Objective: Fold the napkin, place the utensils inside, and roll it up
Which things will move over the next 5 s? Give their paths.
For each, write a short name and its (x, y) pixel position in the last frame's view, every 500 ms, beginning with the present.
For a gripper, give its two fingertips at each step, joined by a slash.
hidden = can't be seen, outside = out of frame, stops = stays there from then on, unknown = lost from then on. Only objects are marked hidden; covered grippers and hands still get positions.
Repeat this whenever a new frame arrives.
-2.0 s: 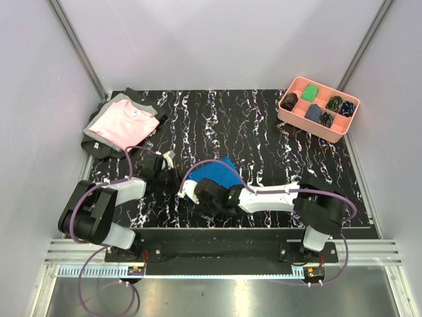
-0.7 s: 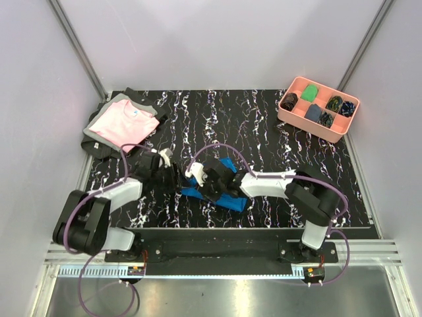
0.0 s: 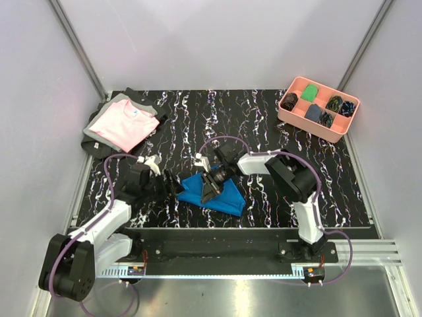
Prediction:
robot's left gripper: (171, 192)/(184, 189) (175, 194)/(187, 191) (184, 193)/(187, 192) (186, 192)/(186, 192) (187, 192)/(187, 192) (187, 193)/(187, 193) (177, 192)/(189, 189) (173, 190)/(186, 187) (179, 188)/(186, 186) (186, 190)/(187, 189) (191, 190)/(191, 190)
robot's right gripper: (202, 203)/(203, 202) (205, 202)/(205, 202) (205, 201)/(206, 201) (205, 194)/(210, 193) (205, 209)/(211, 197) (207, 203)/(211, 195) (207, 201)/(209, 198) (206, 201)/(207, 199) (207, 202)/(208, 201) (207, 202)/(209, 202) (209, 191)/(216, 187)

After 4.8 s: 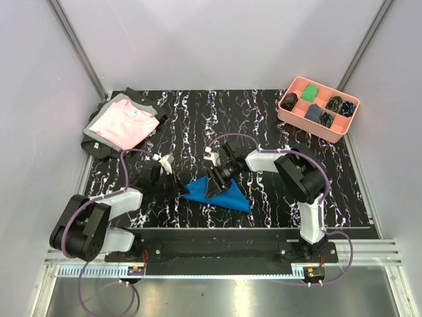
robot's left gripper: (189, 192)/(189, 192) (191, 190)/(191, 190) (191, 190)/(191, 190) (191, 190)/(191, 190) (175, 183)/(187, 180) (176, 186)/(188, 183) (185, 186)/(188, 185) (187, 187)/(187, 187) (188, 185)/(188, 185) (187, 185)/(187, 185) (176, 181)/(189, 177)
robot's right gripper: (206, 198)/(211, 197) (206, 191)/(213, 182) (210, 203)/(215, 190) (212, 200)/(214, 195) (209, 198)/(210, 197) (207, 199)/(208, 199) (207, 201)/(208, 201) (207, 194)/(213, 189) (208, 200)/(215, 186) (211, 199)/(216, 187) (207, 198)/(210, 193)

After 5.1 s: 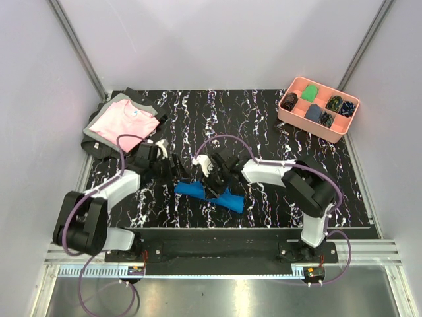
robot's left gripper: (175, 181)/(188, 176) (171, 189)/(184, 185) (177, 190)/(184, 188) (182, 191)/(182, 191) (183, 189)/(183, 189) (183, 189)/(183, 189) (183, 189)/(183, 189) (172, 184)/(183, 180) (170, 191)/(181, 187) (178, 191)/(184, 189) (183, 191)/(183, 191)
robot's right gripper: (207, 198)/(209, 194) (206, 202)/(207, 201) (207, 203)/(208, 203) (206, 194)/(212, 193) (204, 202)/(210, 189) (202, 202)/(206, 190) (203, 204)/(206, 194) (199, 203)/(200, 200) (201, 203)/(202, 202) (203, 203)/(204, 203) (201, 196)/(206, 196)

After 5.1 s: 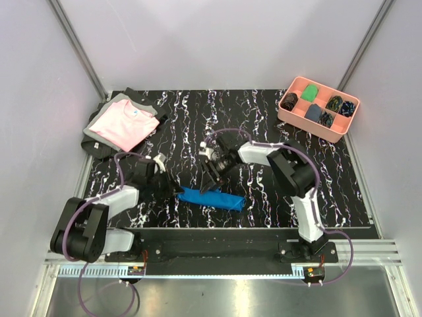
robot's left gripper: (183, 191)/(183, 191) (184, 189)/(184, 189) (184, 189)/(184, 189) (181, 189)/(187, 186) (172, 182)/(184, 178) (175, 184)/(184, 181) (185, 187)/(186, 187) (186, 186)/(186, 186) (187, 185)/(187, 185) (186, 185)/(186, 185) (178, 179)/(190, 175)
robot's right gripper: (201, 193)/(207, 192) (202, 197)/(209, 185) (203, 206)/(208, 191) (204, 202)/(207, 196) (204, 198)/(206, 196) (205, 200)/(207, 200) (206, 199)/(208, 199) (206, 181)/(214, 176) (205, 203)/(211, 187) (207, 202)/(212, 188) (206, 195)/(209, 191)

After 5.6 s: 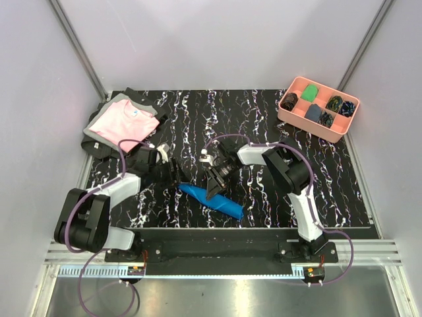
blue napkin: (212, 201) (212, 201) (213, 201) (215, 201) (215, 201) (215, 201) (216, 197) (219, 190) (221, 184) (227, 168) (230, 158)
robot's left gripper: (178, 184)/(189, 181) (185, 184)/(190, 182) (189, 184)/(189, 184) (192, 181)/(192, 181) (192, 181)/(192, 181) (191, 181)/(192, 181) (184, 177)/(196, 171) (159, 158)/(173, 149) (153, 158)/(168, 148) (149, 157)/(164, 147) (146, 157)/(162, 149)
robot's right gripper: (207, 200)/(209, 200) (207, 199)/(209, 200) (205, 191)/(213, 191) (202, 193)/(212, 178) (202, 201)/(211, 185) (206, 206)/(215, 189) (209, 200)/(215, 190) (211, 186)/(217, 179) (213, 180)/(220, 174) (222, 157)/(230, 152) (221, 153)/(236, 143)

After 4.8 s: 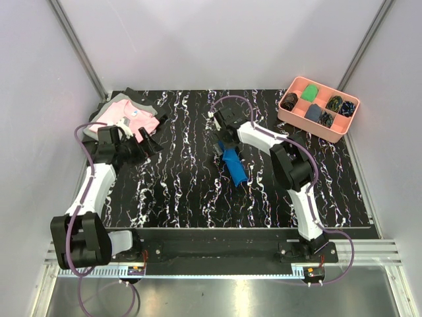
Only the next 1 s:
robot's left gripper: (147, 158)/(162, 149) (143, 158)/(160, 150) (134, 154)/(154, 153)
robot's right gripper: (222, 153)/(237, 143) (217, 158)/(232, 148) (249, 145)/(268, 143)

